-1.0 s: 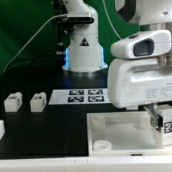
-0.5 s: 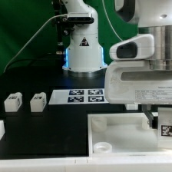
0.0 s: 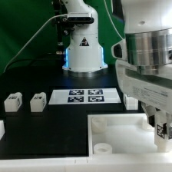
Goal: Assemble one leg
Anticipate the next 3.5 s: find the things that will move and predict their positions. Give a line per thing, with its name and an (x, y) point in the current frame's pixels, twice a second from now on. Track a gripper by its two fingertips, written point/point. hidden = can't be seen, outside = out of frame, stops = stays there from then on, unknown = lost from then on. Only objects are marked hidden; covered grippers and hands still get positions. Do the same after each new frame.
white table leg with tags: (165, 132) (166, 132) (167, 133) (168, 133) stops
gripper: (157, 127)/(169, 133) (158, 124)/(168, 134) (156, 122)/outside (153, 126)/outside (161, 126)/outside (167, 124)/outside (170, 125)/outside (161, 123)/outside

